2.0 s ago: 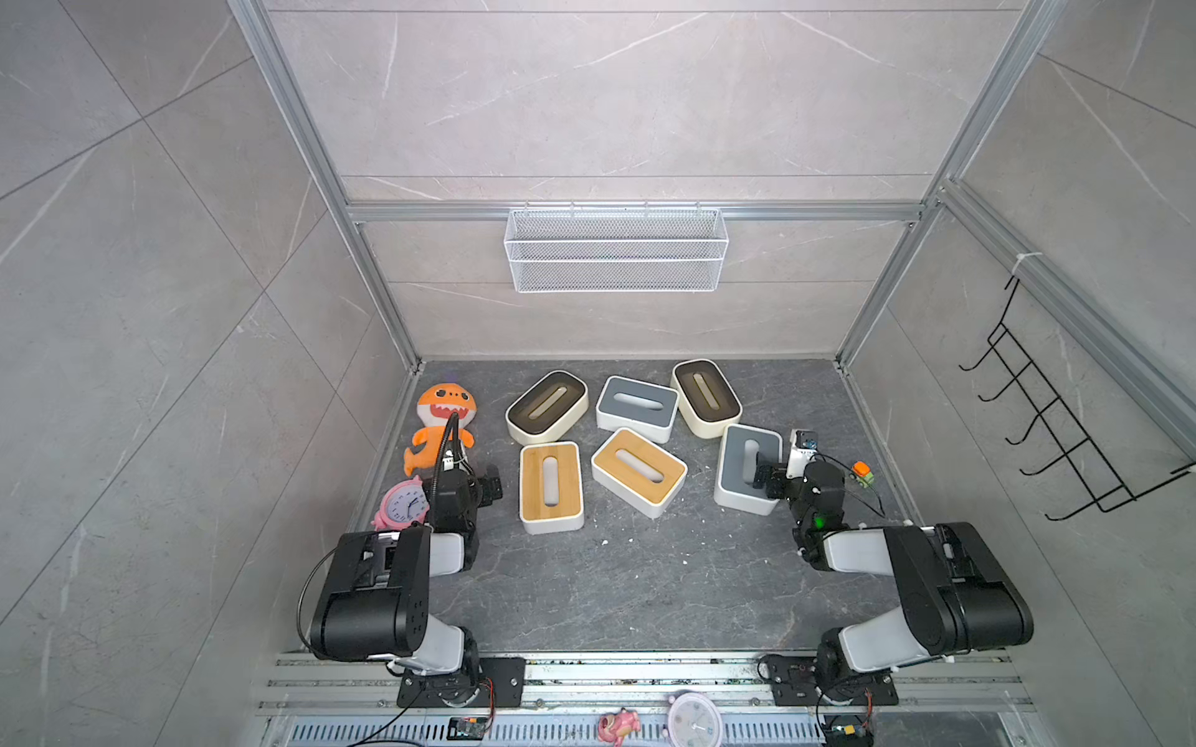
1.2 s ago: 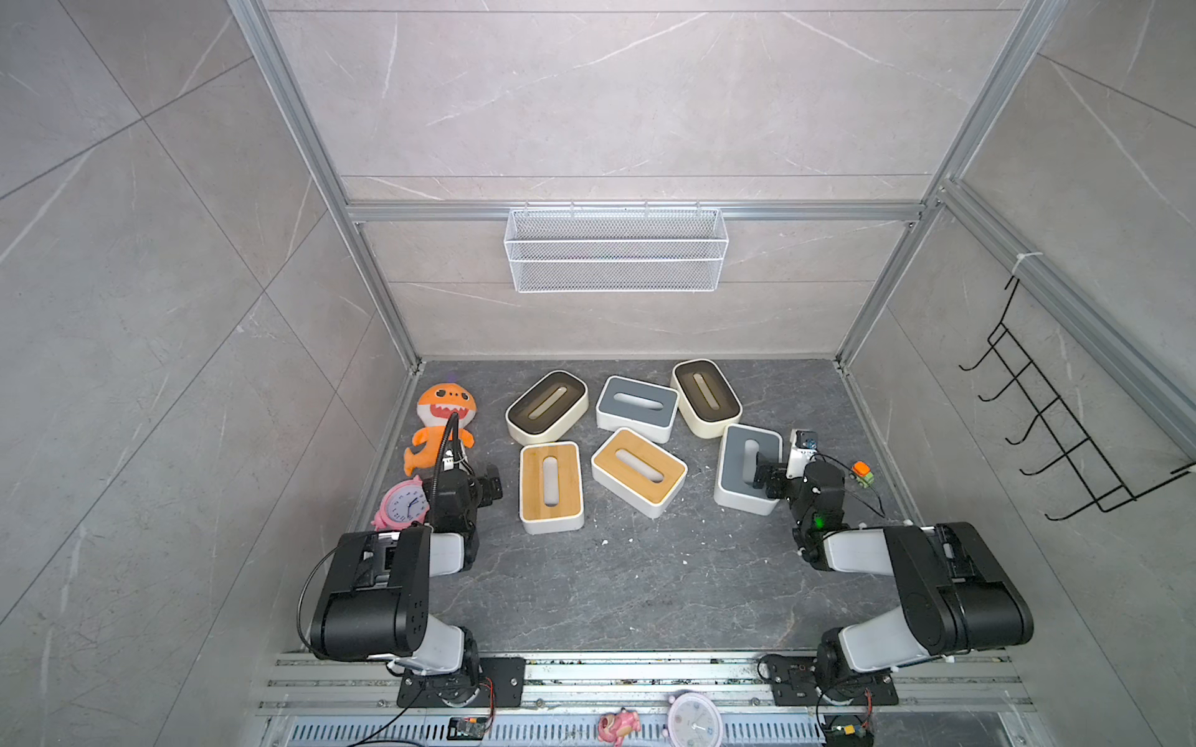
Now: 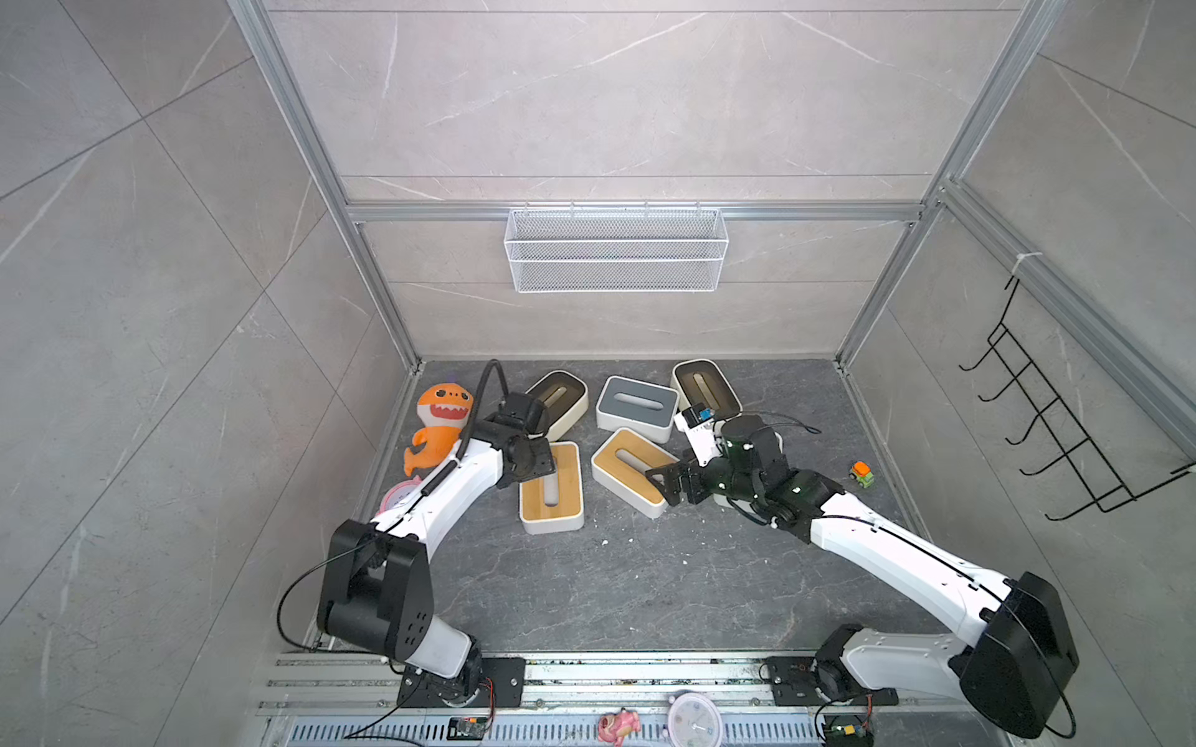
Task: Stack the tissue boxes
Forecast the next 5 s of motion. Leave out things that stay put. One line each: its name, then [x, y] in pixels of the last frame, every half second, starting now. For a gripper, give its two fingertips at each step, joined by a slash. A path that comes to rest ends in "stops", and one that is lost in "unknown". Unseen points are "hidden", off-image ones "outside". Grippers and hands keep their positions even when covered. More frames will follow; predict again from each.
white tissue box with bamboo lid: [551, 486] [551, 486] [551, 486] [551, 486] [551, 486] [550, 487] [537, 494] [566, 517] [598, 545] [613, 555] [624, 557]
robot's left gripper: [515, 474]/[546, 464] [548, 482]/[578, 477] [553, 483]/[582, 477] [558, 486]/[587, 481] [558, 482]/[582, 478] [557, 481]/[579, 478] [545, 486]/[569, 486] [571, 507]/[591, 520] [602, 539]/[612, 562] [617, 558]/[621, 584] [627, 561]/[628, 588]
robot's right gripper: [647, 474]/[683, 454] [620, 494]/[651, 472] [620, 494]/[651, 472] [620, 495]/[651, 472] [621, 498]/[653, 475] [624, 500]/[656, 476] [643, 524]/[674, 499] [668, 547]/[698, 523] [687, 567]/[713, 540] [693, 585]/[713, 557] [701, 596]/[717, 569]

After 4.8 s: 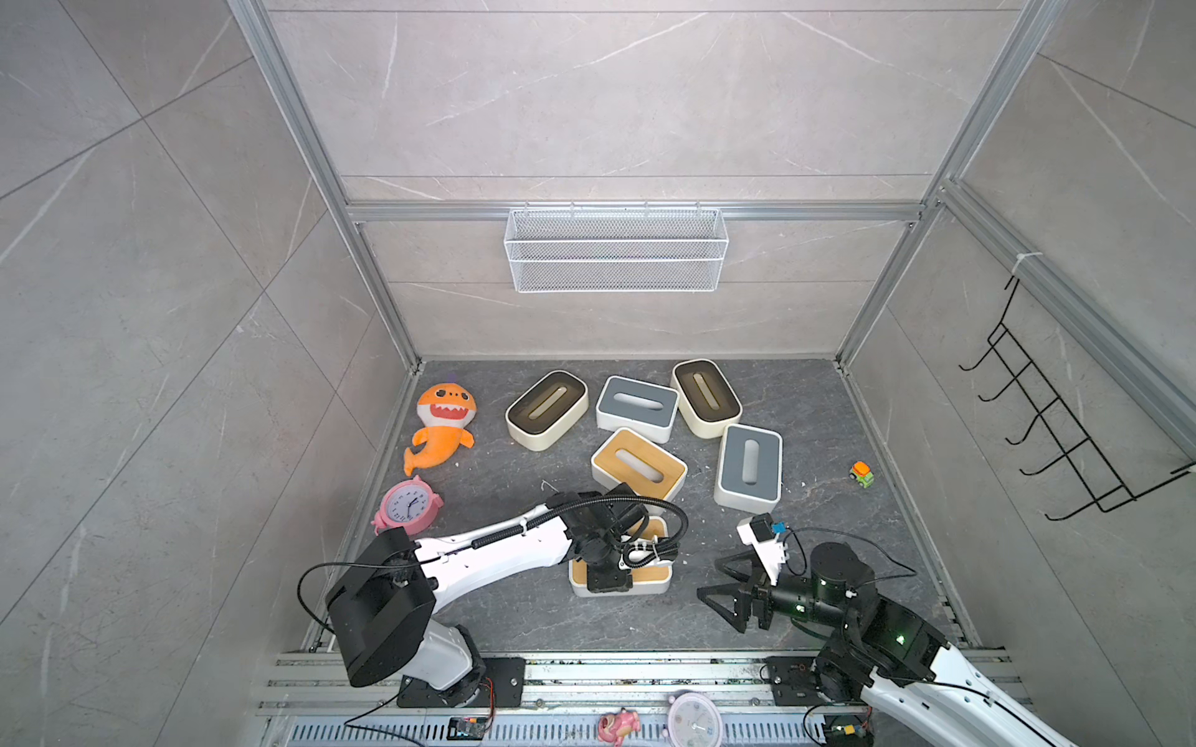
robot's left gripper: [623, 562]/[624, 589] [630, 565]/[630, 592] [633, 570]/[634, 597] [636, 573]/[637, 599] [636, 572]/[638, 599] [637, 571]/[639, 601] [638, 568]/[640, 599] [646, 555]/[648, 587] [622, 466]/[641, 488] [590, 461]/[614, 451] [611, 482]/[629, 458]
robot's right gripper: [697, 593]/[715, 565] [702, 600]/[718, 573] [703, 600]/[718, 573] [703, 601]/[718, 574] [703, 601]/[718, 574] [703, 601]/[718, 574] [703, 601]/[718, 574] [703, 601]/[718, 573] [695, 581]/[717, 551] [691, 568]/[717, 538] [683, 563]/[709, 532]

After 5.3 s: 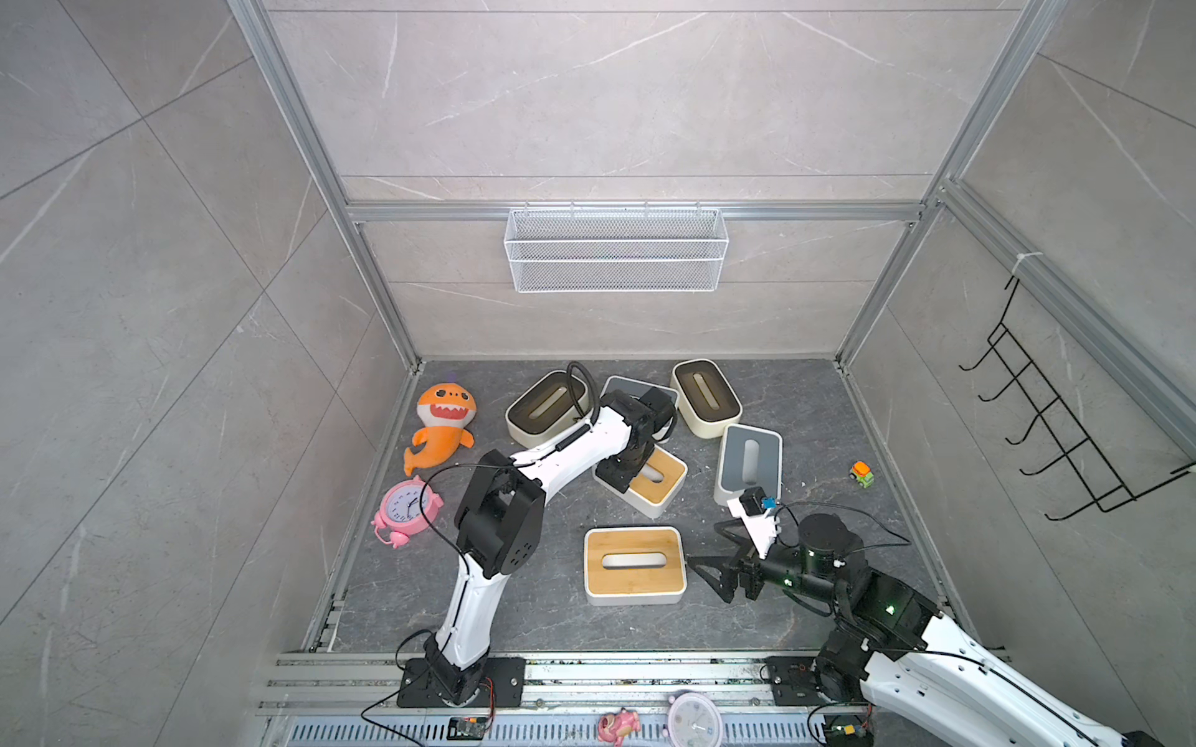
white tissue box with bamboo lid: [639, 472] [639, 472] [639, 472] [638, 472] [632, 477] [617, 477] [598, 470] [611, 487] [633, 515] [637, 531] [639, 543]
robot's left gripper: [615, 486]/[631, 462] [621, 486]/[636, 462] [624, 493]/[638, 471] [624, 492]/[636, 473] [622, 494]/[632, 476] [607, 498]/[615, 478] [584, 492]/[593, 470] [586, 511]/[595, 486] [610, 555]/[626, 532] [613, 562]/[630, 540] [609, 579]/[627, 557]
robot's right gripper: [688, 561]/[714, 528] [687, 561]/[713, 528] [687, 561]/[713, 529] [685, 562]/[712, 530] [685, 562]/[711, 530] [685, 563]/[711, 530] [688, 551]/[721, 526] [685, 549]/[715, 527] [702, 568]/[725, 545] [706, 575]/[729, 554] [710, 579]/[732, 558]

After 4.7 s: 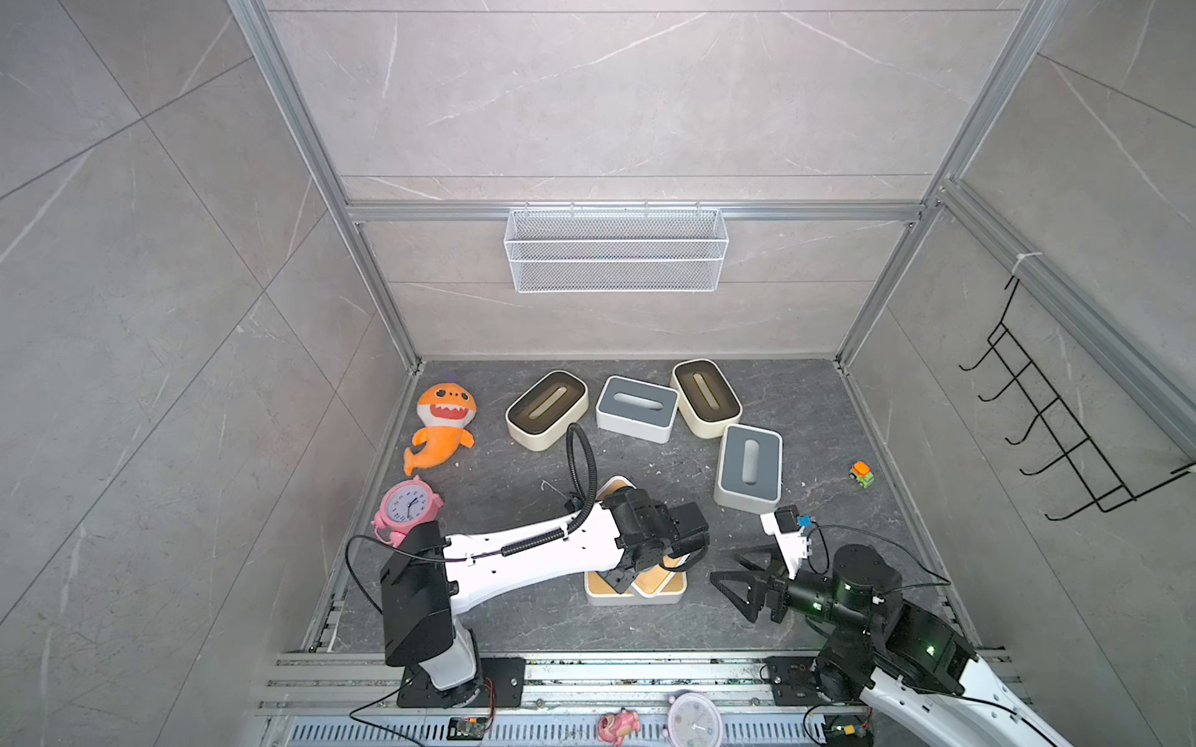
robot's left gripper: [609, 565]/[627, 543] [615, 579]/[632, 557] [616, 583]/[635, 557] [607, 584]/[631, 552] [561, 507]/[602, 510] [618, 553]/[605, 594] [633, 560]/[612, 593] [639, 555]/[620, 587] [638, 560]/[622, 587] [640, 556]/[630, 582] [652, 518]/[656, 546]
robot's right gripper: [710, 577]/[732, 555] [710, 579]/[732, 558] [710, 579]/[732, 558] [707, 580]/[731, 559] [700, 579]/[730, 565] [711, 579]/[741, 570] [714, 596]/[737, 583] stops

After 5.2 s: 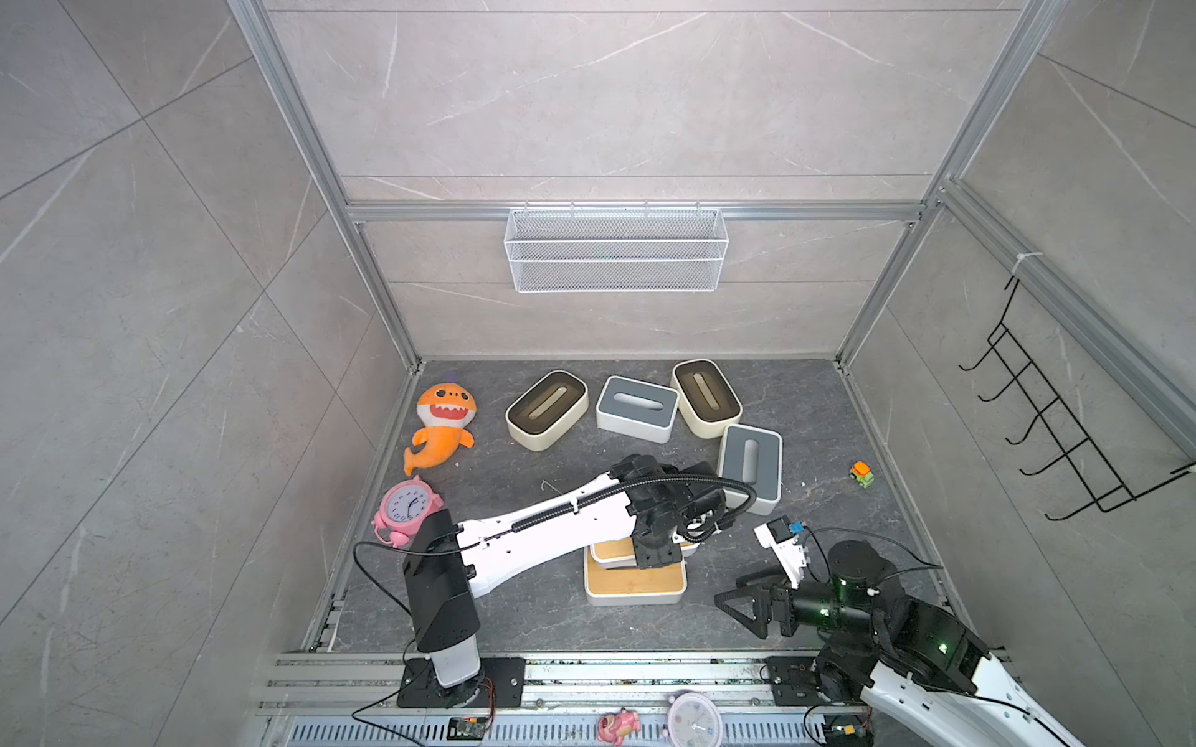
white tissue box with bamboo lid: [641, 525] [639, 542] [639, 551] stops
robot's left gripper: [650, 528]/[657, 557] [645, 545]/[650, 573] [646, 553]/[650, 581] stops

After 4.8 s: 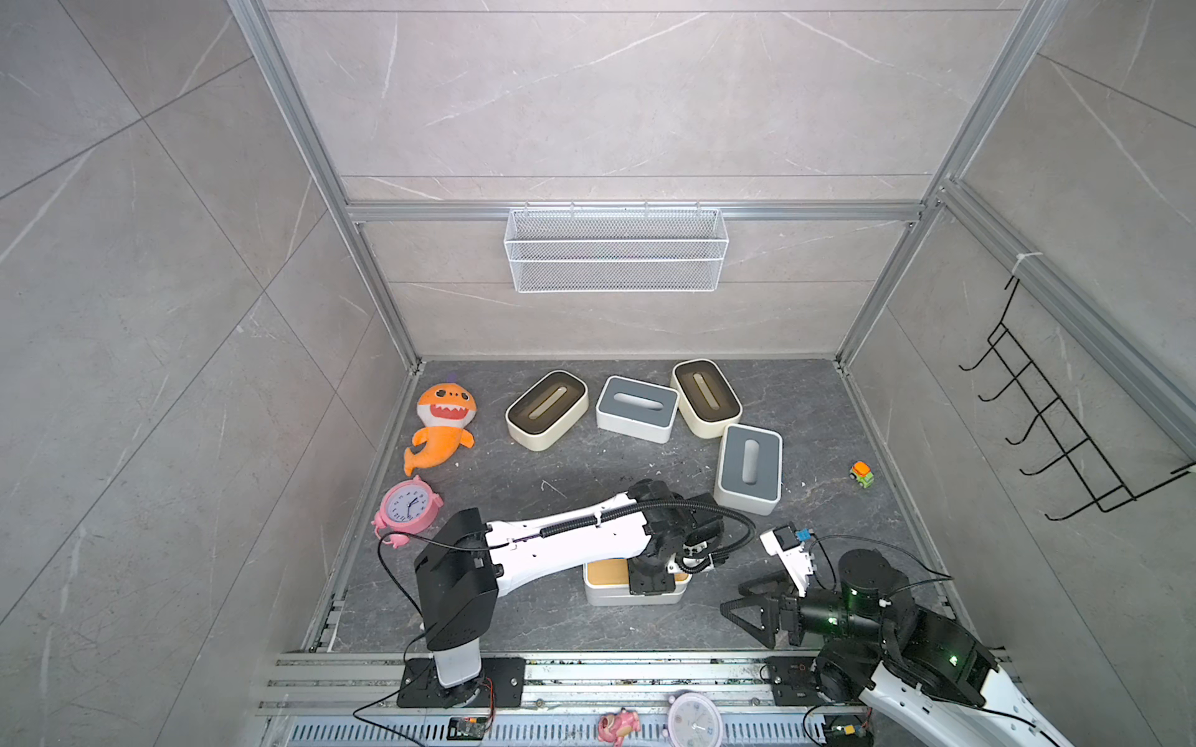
robot's left gripper: [643, 561]/[646, 589] [644, 558]/[648, 590] [646, 553]/[650, 589] [650, 546]/[655, 583] [645, 510]/[655, 555] [587, 434]/[626, 477] [625, 466]/[649, 514] [627, 457]/[651, 504] stops
robot's right gripper: [721, 609]/[739, 590] [721, 609]/[739, 590] [721, 609]/[739, 590] [720, 608]/[738, 589] [711, 570]/[741, 559] [703, 477]/[749, 483] [713, 454]/[756, 460] [717, 452]/[757, 458] [713, 452]/[748, 458] [718, 452]/[747, 458] [720, 461]/[746, 466]

